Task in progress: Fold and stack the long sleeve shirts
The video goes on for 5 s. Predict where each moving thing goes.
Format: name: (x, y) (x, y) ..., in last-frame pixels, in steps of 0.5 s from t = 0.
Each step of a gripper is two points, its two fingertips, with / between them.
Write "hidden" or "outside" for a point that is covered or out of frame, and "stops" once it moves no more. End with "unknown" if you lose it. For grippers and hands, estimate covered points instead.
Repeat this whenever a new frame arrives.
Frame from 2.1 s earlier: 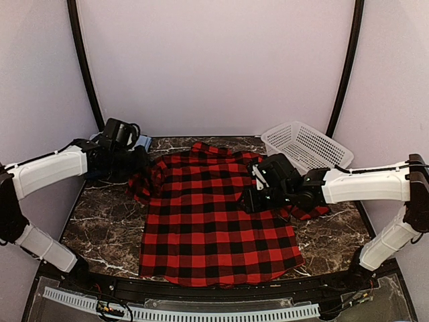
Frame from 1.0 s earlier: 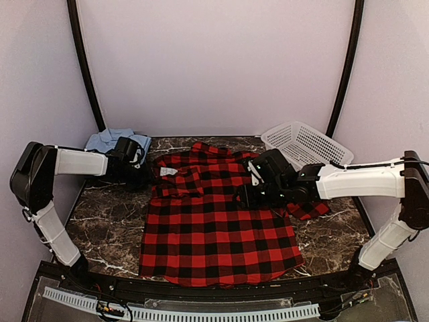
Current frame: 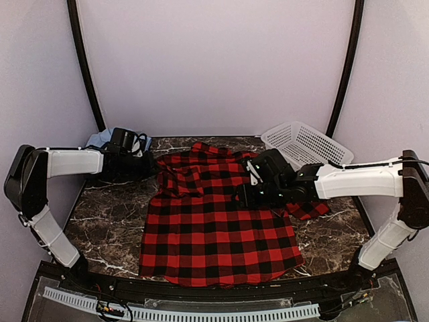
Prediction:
red and black plaid shirt: (220, 218) (220, 218) (220, 218) (220, 218) (220, 218) (221, 217) (221, 215) (222, 214) (222, 213) (223, 211) (227, 209)
robot's left gripper: (162, 170)/(162, 170) (200, 171)/(200, 171) (208, 176)/(208, 176) (211, 175)/(211, 175) (211, 172)/(211, 172) (201, 167)/(211, 162) (153, 208)/(165, 203) (133, 261)/(141, 258) (136, 276)/(141, 275) (139, 273)/(139, 272) (157, 245)/(157, 245)
robot's right gripper: (232, 198)/(246, 196) (221, 188)/(237, 187) (202, 188)/(222, 183) (195, 185)/(213, 181) (201, 180)/(209, 179) (211, 168)/(212, 168) (210, 142)/(211, 141) (209, 134)/(210, 133) (206, 130)/(207, 130) (206, 127)/(207, 127) (220, 98)/(220, 98)

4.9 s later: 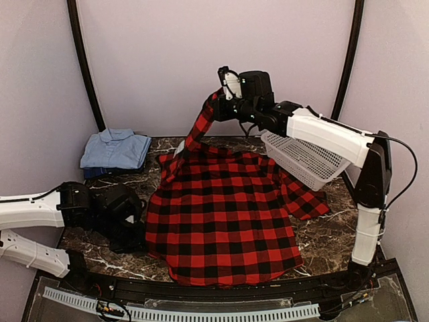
red and black plaid shirt: (225, 209) (234, 209) (239, 209) (240, 209) (240, 209) (240, 211) (238, 214) (236, 214) (233, 212) (229, 210) (229, 210)
robot's left gripper: (148, 250)/(148, 250) (184, 243)/(184, 243) (203, 257)/(203, 257) (207, 261)/(207, 261) (204, 268)/(204, 268) (202, 269)/(208, 271) (199, 200)/(207, 199) (192, 179)/(196, 178) (194, 164)/(198, 163) (193, 161)/(198, 159) (189, 160)/(195, 158)
robot's right gripper: (212, 104)/(212, 104) (247, 91)/(248, 91) (259, 99)/(260, 99) (264, 103)/(265, 103) (268, 101)/(269, 101) (271, 119)/(272, 119) (251, 143)/(251, 143) (243, 153)/(244, 153) (235, 165)/(235, 165) (214, 186)/(215, 185) (199, 210)/(199, 210)

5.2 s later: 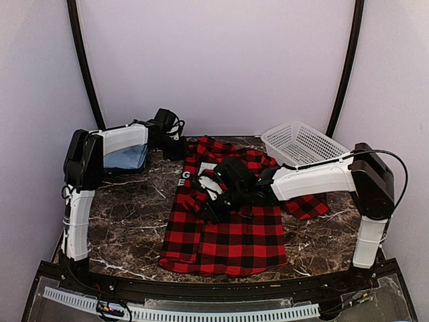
robot's left gripper: (186, 158)/(192, 156) (181, 166)/(187, 164) (172, 175)/(179, 172) (165, 205)/(173, 202) (171, 227)/(178, 226) (167, 238)/(173, 237) (171, 243)/(172, 243) (167, 241)/(167, 241) (158, 234)/(169, 233) (166, 213)/(175, 212) (176, 215)/(176, 215)
robot's right gripper: (197, 217)/(198, 216) (187, 226)/(188, 226) (184, 236)/(194, 226) (192, 211)/(205, 203) (200, 212)/(213, 205) (200, 211)/(212, 204) (200, 213)/(213, 206) (201, 214)/(214, 207) (204, 211)/(217, 205) (214, 197)/(229, 193) (216, 196)/(230, 192)

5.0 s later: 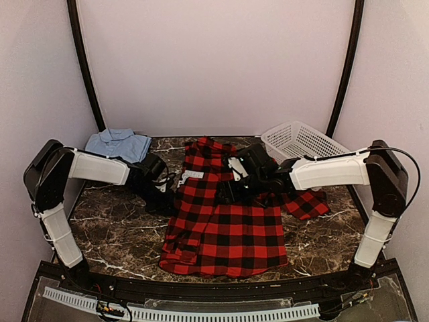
red and black plaid shirt: (229, 211) (213, 224) (211, 225) (210, 226) (210, 226) (210, 226) (210, 225) stops
robot's left gripper: (176, 215)/(176, 215) (154, 231)/(154, 231) (140, 227)/(148, 225) (160, 198)/(166, 197) (172, 204)/(177, 202) (174, 203)/(179, 201) (174, 204)/(178, 203) (173, 207)/(178, 206) (174, 206)/(178, 204) (180, 175)/(185, 173) (169, 172)/(173, 170)
robot's right gripper: (216, 196)/(230, 192) (215, 199)/(229, 195) (206, 164)/(216, 163) (196, 165)/(207, 164) (206, 157)/(220, 152) (201, 164)/(211, 159) (205, 153)/(205, 153) (207, 135)/(207, 135) (209, 140)/(219, 134) (208, 137)/(217, 135) (208, 165)/(214, 164)

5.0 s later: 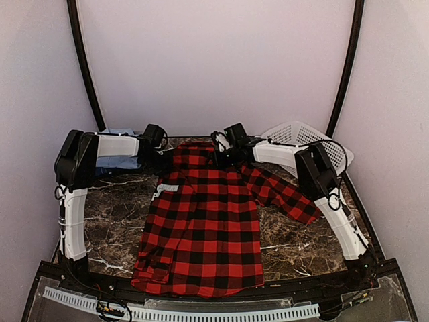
red and black plaid shirt: (210, 222) (210, 219) (210, 216) (210, 216) (210, 216) (210, 216) (210, 216) (208, 216) (204, 216) stops
robot's left gripper: (169, 172)/(173, 171) (172, 171)/(176, 169) (175, 166)/(180, 164) (179, 156)/(186, 153) (191, 151)/(199, 148) (189, 155)/(197, 152) (188, 159)/(196, 156) (188, 160)/(195, 156) (186, 162)/(193, 158) (183, 162)/(191, 159) (182, 164)/(190, 160)
robot's right gripper: (207, 163)/(213, 163) (222, 154)/(227, 156) (223, 143)/(233, 146) (257, 148)/(272, 152) (296, 190)/(312, 198) (317, 206)/(331, 217) (321, 205)/(321, 205) (306, 188)/(306, 188) (244, 184)/(245, 184) (229, 179)/(247, 180) (252, 188)/(268, 188)

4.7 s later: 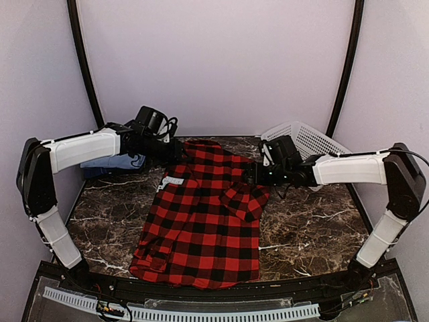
robot's left gripper: (182, 162)/(191, 159) (182, 165)/(190, 162) (180, 167)/(188, 164) (181, 175)/(189, 172) (193, 187)/(200, 176) (196, 201)/(205, 188) (195, 214)/(205, 201) (196, 216)/(206, 203) (196, 217)/(208, 205) (200, 214)/(204, 211) (208, 184)/(209, 183)
robot's right gripper: (242, 176)/(260, 177) (249, 189)/(264, 190) (240, 191)/(251, 192) (241, 192)/(242, 192) (219, 192)/(220, 192) (207, 207)/(207, 207) (207, 211)/(208, 211) (205, 214)/(208, 211) (202, 220)/(207, 214) (204, 218)/(210, 212) (234, 182)/(246, 180)

